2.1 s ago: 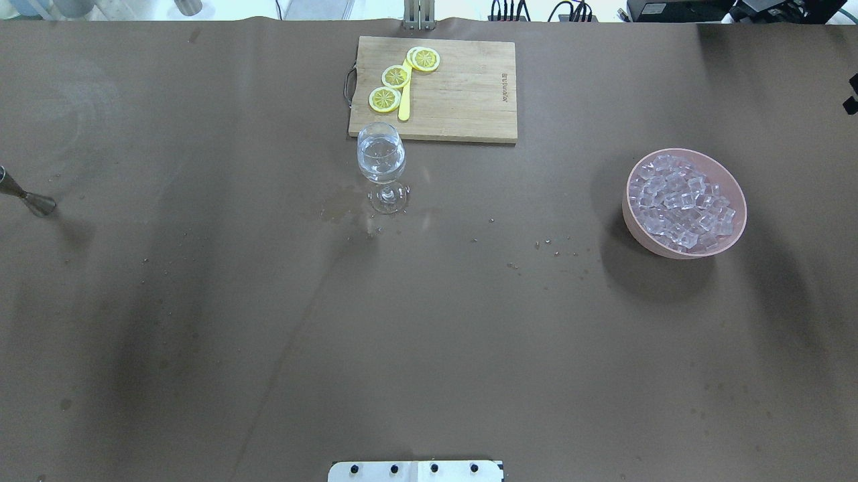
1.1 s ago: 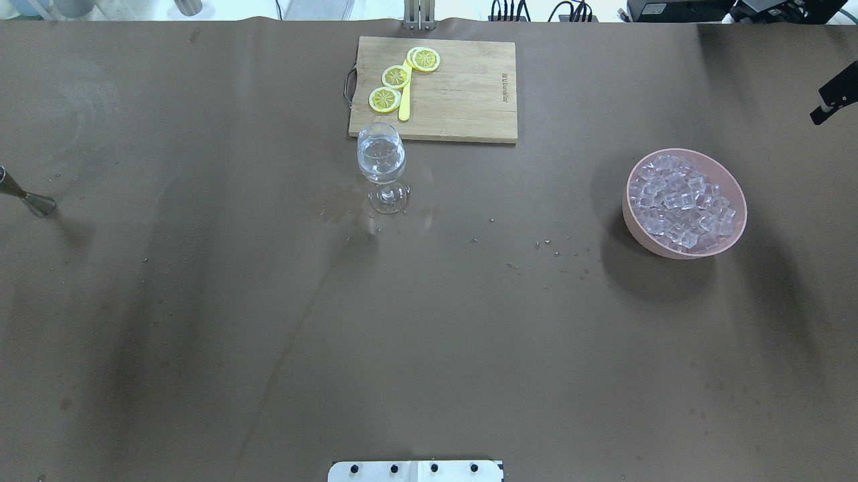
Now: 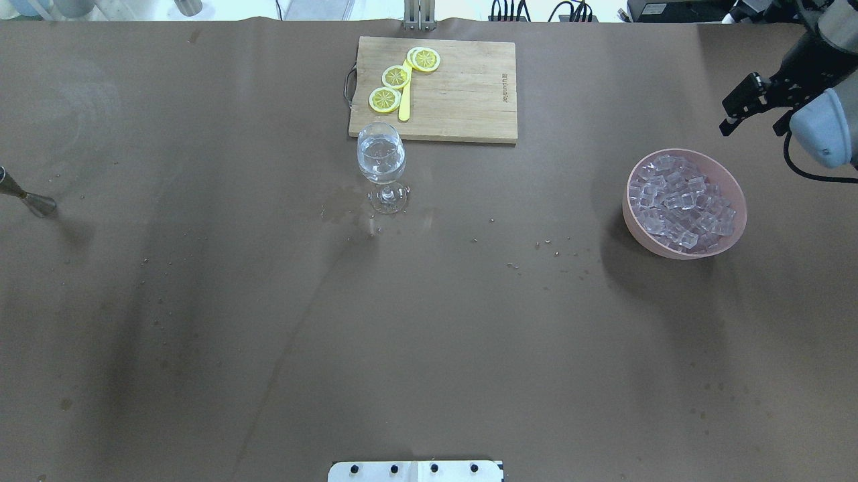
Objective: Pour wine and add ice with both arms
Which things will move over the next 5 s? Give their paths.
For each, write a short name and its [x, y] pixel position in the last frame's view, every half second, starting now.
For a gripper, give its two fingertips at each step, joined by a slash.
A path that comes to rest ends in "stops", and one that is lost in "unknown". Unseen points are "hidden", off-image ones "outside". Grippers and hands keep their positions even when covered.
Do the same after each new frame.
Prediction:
robot's left gripper: outside outside outside outside outside outside outside outside outside outside/[17, 178] outside/[32, 186]
robot's right gripper: [715, 141]/[764, 141] [692, 173]/[742, 172] [681, 200]/[732, 198] [675, 209]/[720, 205] [673, 203]/[709, 199] [674, 197]/[705, 193] [679, 193]/[693, 191] [685, 184]/[685, 184] [687, 179]/[688, 179] [676, 188]/[712, 185] [675, 204]/[713, 200]

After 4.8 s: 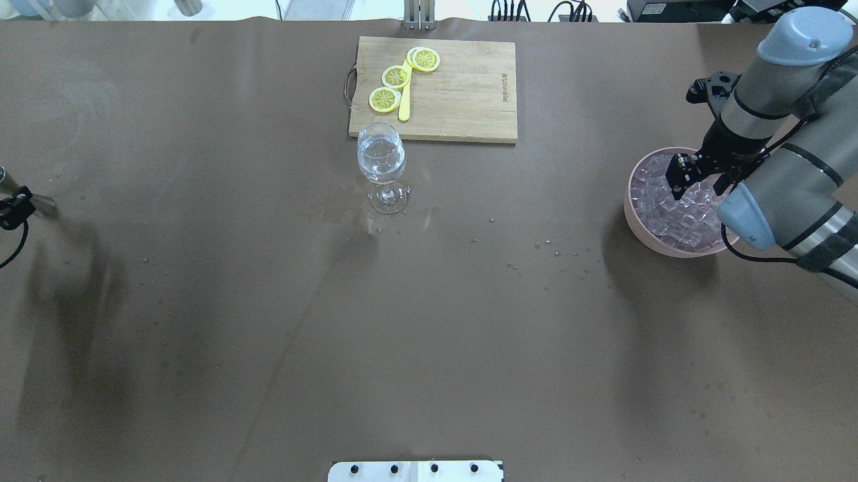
steel jigger: [20, 191] [20, 191] [20, 191] [20, 191] [20, 191] [20, 191] [20, 191] [20, 191] [18, 189] [12, 183] [7, 167]
robot's left gripper: outside/[30, 184] outside/[40, 188] outside/[50, 191] outside/[46, 187] [5, 191]/[47, 186] [15, 187]/[52, 183] [13, 185]/[48, 181] [18, 181]/[42, 178] [22, 175]/[39, 173] [24, 169]/[35, 168] [24, 159]/[35, 157]
robot's right gripper: [675, 199]/[716, 195] [673, 209]/[707, 206] [680, 210]/[694, 209] [683, 206]/[684, 206] [675, 204]/[686, 203] [667, 204]/[698, 201] [675, 196]/[708, 192] [687, 194]/[710, 192] [685, 194]/[709, 192] [680, 198]/[708, 195] [681, 200]/[700, 198]

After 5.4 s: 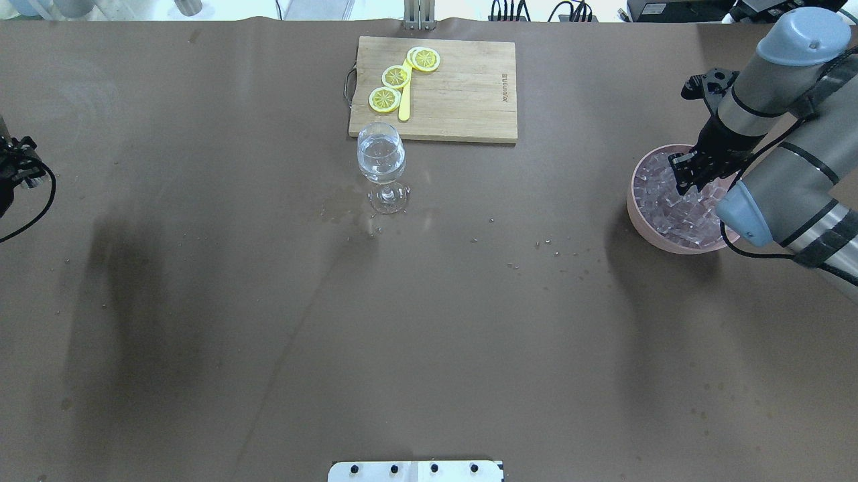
steel jigger: [3, 150] [50, 111] [97, 72] [150, 45] [225, 63] [272, 91] [286, 108] [301, 113] [311, 118] [320, 124] [329, 131]
clear ice cube: [692, 194] [696, 173] [700, 152] [699, 132] [677, 116] [670, 114] [672, 115] [667, 113] [663, 115] stops
robot's left gripper: [27, 138]/[38, 137] [35, 108]/[48, 108] [87, 64]/[100, 66] [169, 38]/[183, 41] [232, 56]/[245, 60] [270, 84]/[283, 89] [282, 99]/[295, 104] [299, 103]/[311, 108] [307, 105]/[318, 110] [314, 112]/[324, 118] [323, 120]/[333, 126]
robot's right gripper: [681, 197]/[692, 196] [683, 182]/[695, 182] [693, 160]/[705, 159] [688, 127]/[701, 128] [666, 110]/[679, 110] [659, 110]/[672, 110] [660, 111]/[673, 111] [658, 108]/[671, 108] [651, 115]/[664, 115] stops

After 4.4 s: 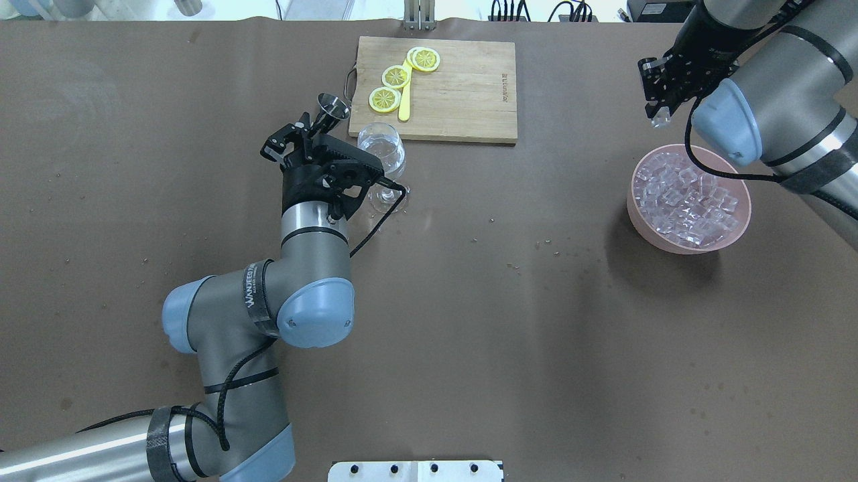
steel jigger: [319, 123] [328, 130] [336, 137] [340, 143] [338, 146] [334, 147] stops
robot's left gripper: [312, 110]/[323, 116] [323, 119]/[333, 126] [329, 123]/[339, 129] [332, 127]/[341, 134] [332, 129]/[340, 136] [328, 128]/[336, 135] [319, 131]/[326, 139] stops

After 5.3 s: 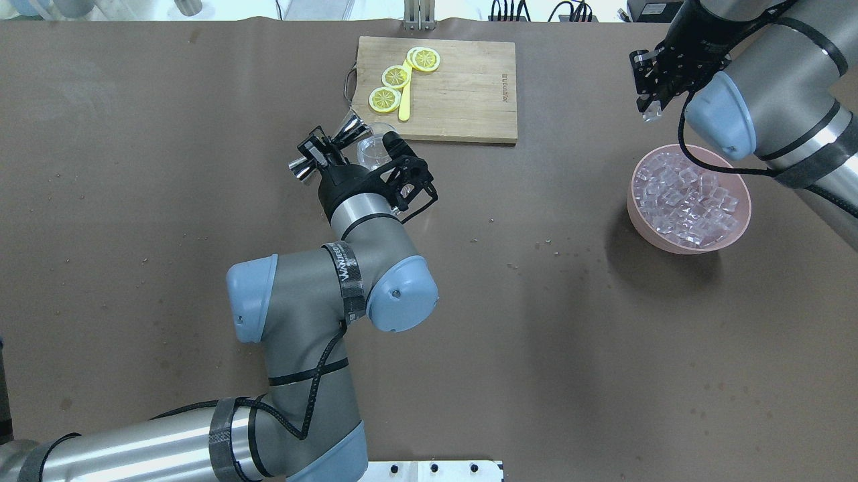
steel jigger: [330, 146] [326, 140] [295, 106] [232, 37] hidden hidden hidden hidden hidden hidden hidden
clear ice cube: [652, 111] [650, 111] [639, 106] [568, 96] [472, 99] [397, 107] [371, 119] [369, 127] [379, 149] stops
robot's left gripper: [322, 126]/[329, 134] [322, 120]/[330, 129] [297, 89]/[308, 97] [240, 36]/[254, 42] [112, 5]/[127, 8] [28, 33]/[43, 34] outside outside outside outside/[2, 159] outside/[2, 165]
robot's right gripper: [640, 108]/[654, 108] [640, 108]/[653, 108] [630, 105]/[643, 105] [564, 92]/[578, 93] [469, 91]/[482, 94] [393, 100]/[406, 104] [368, 118]/[381, 122] [369, 123]/[381, 127] [365, 120]/[390, 128] [383, 96]/[437, 114] [501, 64]/[553, 77]

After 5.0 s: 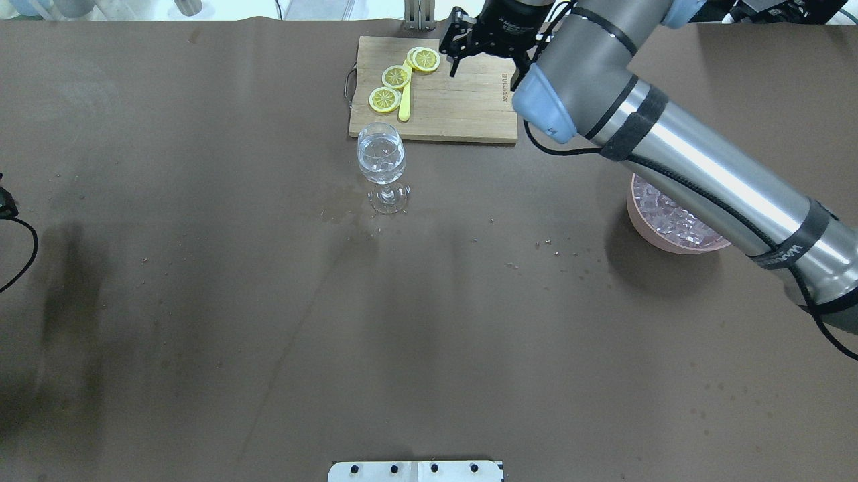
robot's left gripper: outside/[2, 165] outside/[5, 176] [4, 184]/[15, 183] [3, 181]/[14, 180] [4, 181]/[15, 180] [12, 180]/[22, 179] [7, 176]/[18, 175] outside/[11, 173] [1, 177]/[12, 176] [5, 179]/[16, 179] [9, 182]/[20, 182]
robot's right gripper: [498, 64]/[550, 77] [634, 67]/[684, 71] [742, 87]/[793, 92] [792, 101]/[842, 105] [811, 93]/outside [833, 79]/outside [843, 75]/outside [843, 74]/outside [844, 73]/outside [847, 71]/outside [847, 66]/outside

